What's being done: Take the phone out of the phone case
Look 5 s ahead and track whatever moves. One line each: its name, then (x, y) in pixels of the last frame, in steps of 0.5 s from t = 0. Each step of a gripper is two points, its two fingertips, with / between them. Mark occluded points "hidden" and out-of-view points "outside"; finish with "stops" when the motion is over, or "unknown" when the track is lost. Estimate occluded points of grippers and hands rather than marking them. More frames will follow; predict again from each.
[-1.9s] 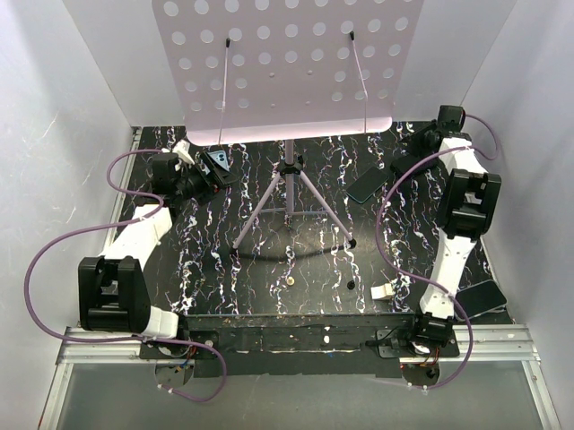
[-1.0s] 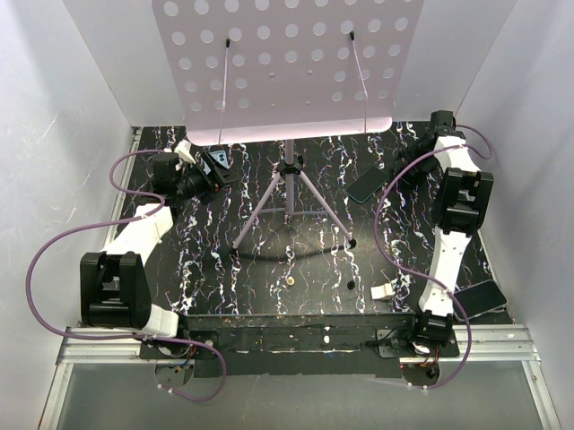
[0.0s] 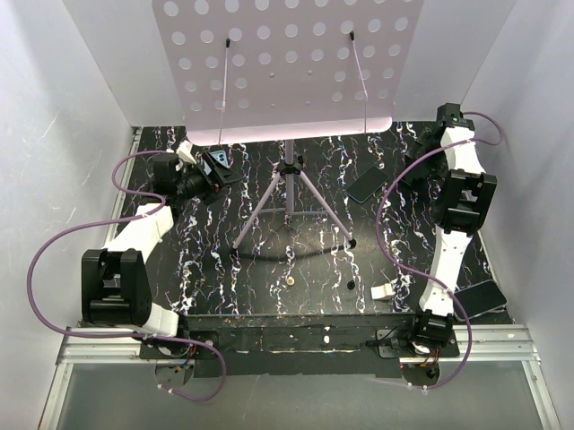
black phone: (416, 170) (415, 170) (413, 173) (410, 195) (404, 208) (404, 207) (403, 211) (399, 219) (377, 234) (339, 252) (322, 257)
black phone case: (416, 170) (415, 170) (413, 173) (410, 195) (404, 208) (404, 207) (403, 211) (399, 219) (377, 234) (339, 252) (322, 257)
robot's left gripper: (229, 190)/(241, 176) (229, 189)/(241, 174) (228, 189)/(241, 174) (230, 189)/(241, 174) (230, 192)/(242, 177) (231, 192)/(242, 177) (228, 200)/(243, 189) (264, 235)/(281, 238) (300, 239)/(316, 246) (300, 228)/(320, 230) (304, 235)/(319, 235)
robot's right gripper: (408, 166)/(428, 179) (403, 169)/(423, 184) (402, 173)/(421, 184) (395, 200)/(416, 210) (393, 204)/(415, 214) (395, 201)/(416, 210) (394, 201)/(415, 211) (400, 201)/(422, 212) (366, 227)/(389, 228) (322, 251)/(342, 245) (309, 256)/(328, 248)

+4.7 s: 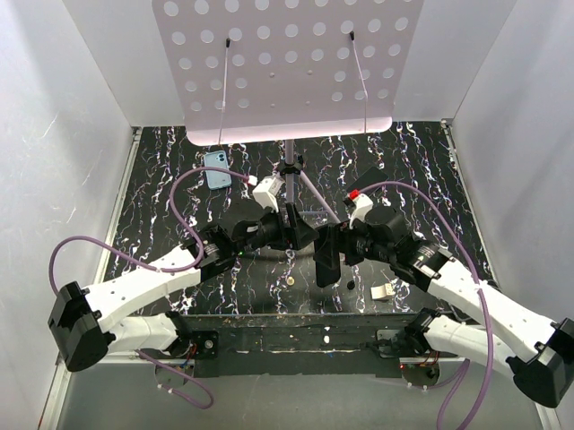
black phone: (327, 257) (318, 257) (302, 254) (283, 247) (285, 249) (281, 251) (278, 251) (279, 244) (280, 237) stops
black phone case: (327, 257) (318, 257) (302, 254) (283, 247) (285, 249) (281, 251) (278, 251) (279, 244) (280, 237) stops
robot's left gripper: (300, 232)/(318, 233) (312, 236)/(321, 236) (298, 230)/(300, 230) (292, 228)/(292, 228) (295, 227)/(295, 227) (295, 228)/(295, 228) (292, 229)/(291, 229) (293, 213)/(292, 213) stops
robot's right gripper: (314, 256)/(334, 248) (302, 257)/(322, 248) (300, 257)/(318, 247) (314, 277)/(318, 272) (304, 283)/(304, 279) (300, 281)/(299, 279) (290, 284)/(290, 280) (297, 255)/(298, 253) (314, 262)/(323, 256) (299, 264)/(302, 262) (298, 267)/(301, 265)

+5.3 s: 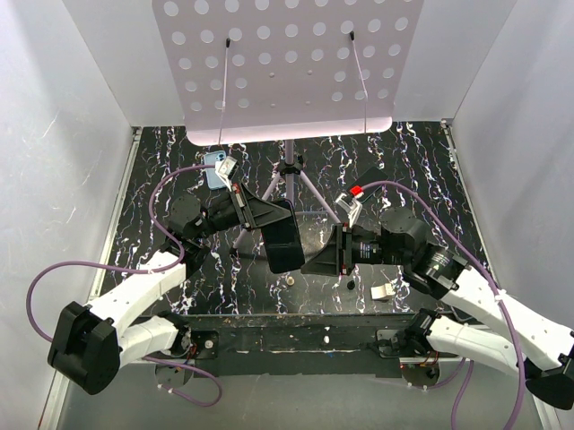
black phone: (283, 236) (281, 237) (286, 231) (299, 218) (305, 217) (304, 216) (307, 218) (302, 217) (311, 226) (345, 229) (358, 237)
black phone case: (283, 236) (281, 237) (286, 231) (299, 218) (305, 217) (304, 216) (307, 218) (302, 217) (271, 216) (208, 219) (184, 183)
robot's left gripper: (291, 212)/(291, 212) (291, 213)/(291, 213) (294, 215)/(294, 213) (289, 220)/(285, 226) (289, 227)/(283, 237) (295, 237)/(291, 244) (295, 242)/(293, 245) (299, 228)/(299, 232) (257, 227)/(259, 228) (203, 230)/(206, 228) (177, 186)/(179, 185)
robot's right gripper: (301, 268)/(304, 266) (291, 266)/(294, 264) (290, 252)/(290, 252) (302, 242)/(302, 242) (307, 242)/(307, 242) (307, 242)/(307, 242) (309, 243)/(308, 243) (305, 243)/(305, 243) (314, 244)/(314, 244) (343, 253)/(343, 253) (355, 259)/(355, 259)

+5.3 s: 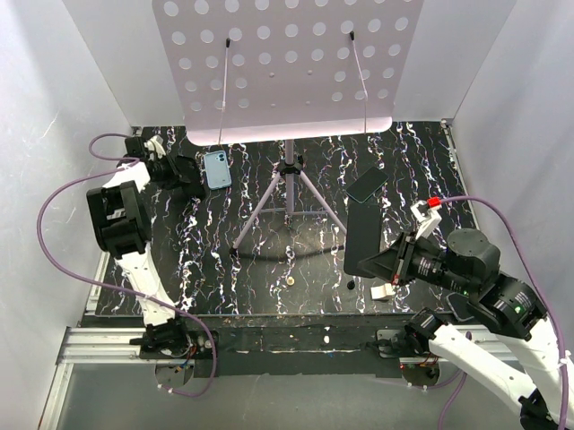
black phone: (362, 239) (368, 228) (382, 221) (387, 211) (386, 199) (385, 194) stops
robot's left gripper: (188, 183)/(190, 182) (189, 182)/(198, 175) (167, 192)/(188, 171) (186, 169)/(210, 152) (195, 170)/(217, 153) (200, 168)/(220, 151) (203, 165)/(222, 148) (198, 163)/(215, 145) (202, 164)/(217, 145) (206, 162)/(220, 144) (204, 160)/(216, 141)
robot's right gripper: (359, 263)/(359, 263) (362, 250)/(362, 250) (390, 225)/(390, 226) (378, 205)/(379, 207) (388, 196)/(405, 214) (462, 268)/(469, 295) (476, 276)/(485, 306) (467, 281)/(475, 310) (482, 314)/(482, 314) (485, 332)/(485, 332) (479, 319)/(479, 319)

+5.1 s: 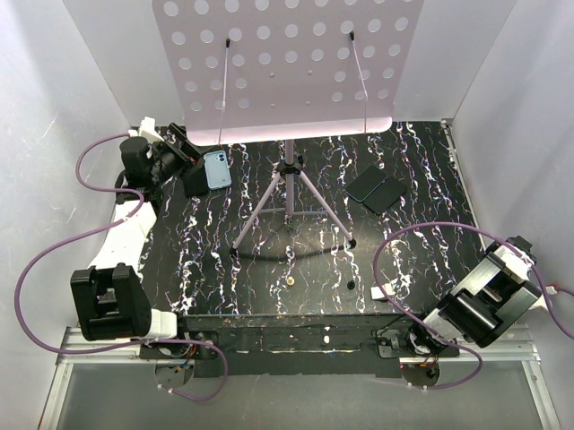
phone in pale-edged case: hidden (471, 287) (470, 276) (469, 271) (466, 270) (463, 271) (463, 275) stops
robot's right gripper: (479, 318)/(479, 318) (469, 290)/(469, 290) (466, 259)/(472, 278) (478, 251)/(478, 251) (476, 255)/(476, 255) (464, 261)/(464, 261) (460, 245)/(473, 268) (453, 265)/(461, 289) (456, 272)/(460, 298) stops

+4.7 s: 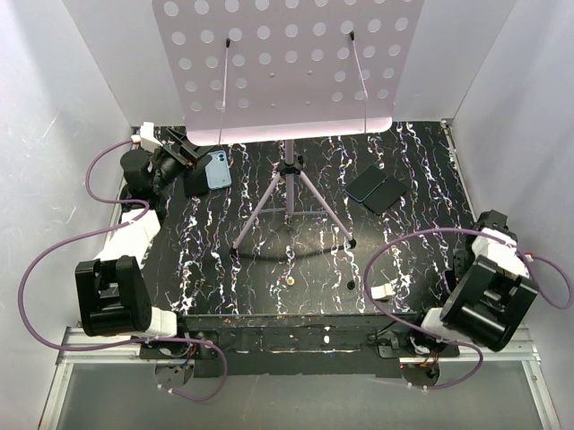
phone in pale-edged case: (463, 279) (463, 279) (463, 278) (462, 273) (462, 268) (457, 265) (452, 263) (445, 259) (439, 256) (432, 251) (429, 249)
robot's left gripper: (211, 156)/(216, 140) (212, 158)/(217, 141) (212, 156)/(217, 140) (213, 157)/(217, 141) (210, 161)/(217, 143) (217, 172)/(226, 152) (215, 170)/(223, 150) (215, 169)/(223, 150) stops
robot's right gripper: (457, 270)/(459, 296) (457, 270)/(461, 295) (457, 268)/(458, 295) (456, 260)/(457, 288) (455, 259)/(458, 284) (453, 259)/(458, 283) (431, 252)/(443, 275) (425, 251)/(438, 273) (424, 250)/(437, 272) (416, 248)/(434, 267) (414, 240)/(435, 257)

